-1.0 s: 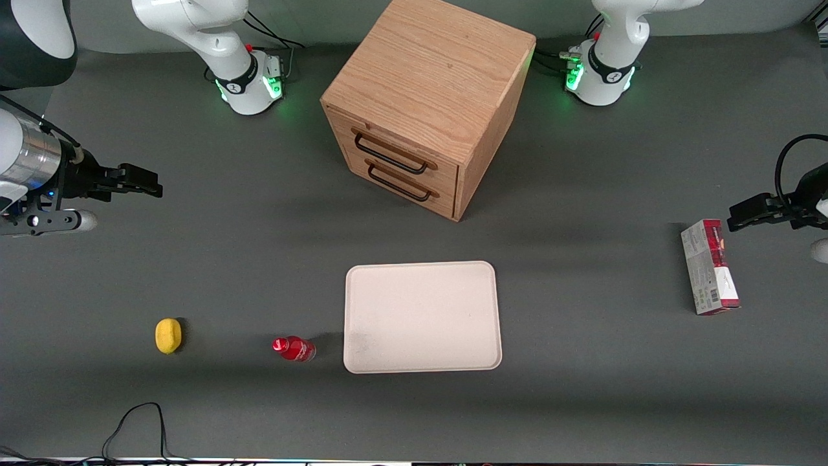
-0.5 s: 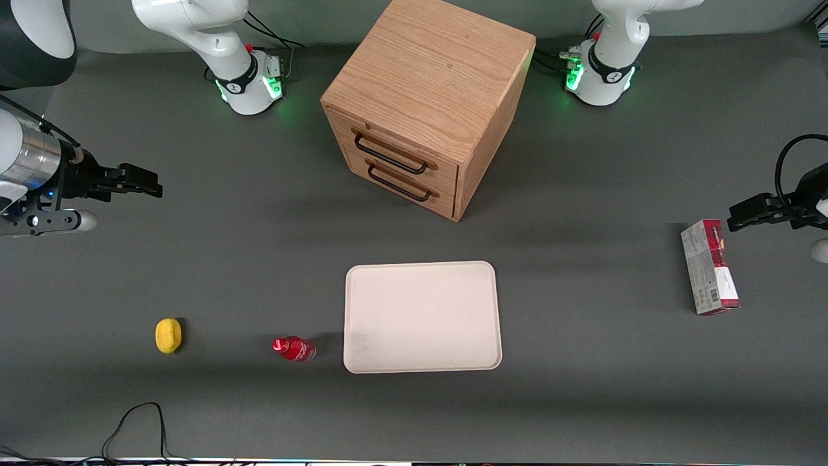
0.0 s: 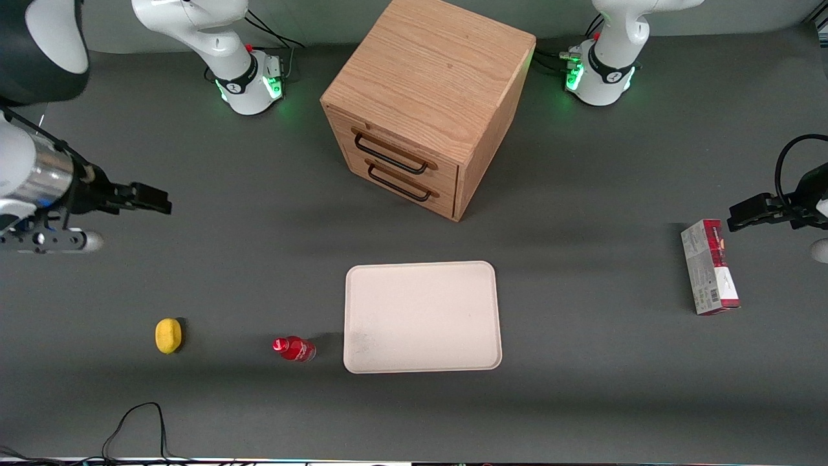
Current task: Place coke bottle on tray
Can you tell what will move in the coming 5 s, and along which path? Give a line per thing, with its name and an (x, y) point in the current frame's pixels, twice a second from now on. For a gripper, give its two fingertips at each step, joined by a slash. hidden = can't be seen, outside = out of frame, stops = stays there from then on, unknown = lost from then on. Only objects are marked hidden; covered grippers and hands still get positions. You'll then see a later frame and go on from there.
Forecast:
red coke bottle: (295, 348) (295, 348) (295, 348) (295, 348) (295, 348) (295, 348) (295, 348) (293, 345) (284, 332) (277, 317) (297, 314)
gripper: (122, 209)/(169, 209) (197, 282)/(242, 288) (241, 323)/(282, 330) (260, 332)/(298, 339) (263, 334)/(301, 341) (269, 336)/(297, 341) (278, 337)/(289, 340) (278, 337)/(289, 340) (265, 321)/(277, 324) (245, 290)/(258, 292) (237, 264)/(251, 267)

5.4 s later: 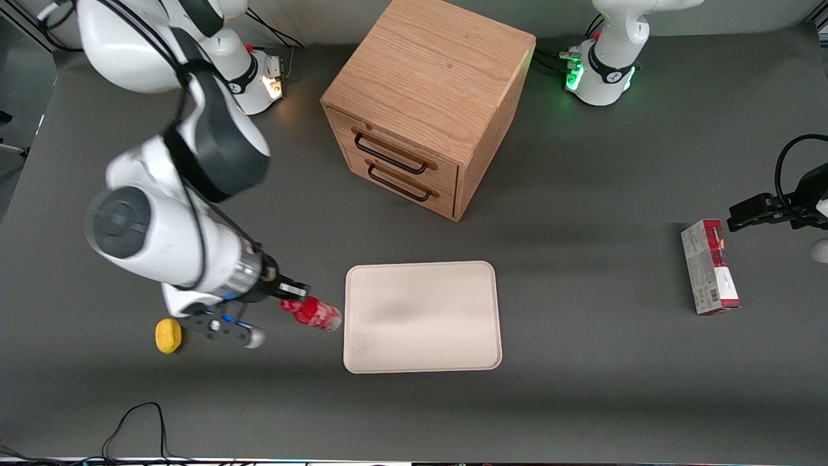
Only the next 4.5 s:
red coke bottle: (312, 312) (338, 326) (360, 338) stops
gripper: (296, 295)/(308, 298) (339, 316)/(349, 319) (349, 321)/(360, 324) (348, 323)/(362, 327) (335, 320)/(372, 332) (331, 320)/(368, 333) (245, 293)/(287, 302) (162, 234)/(206, 234) (138, 186)/(182, 184) (124, 183)/(168, 180)

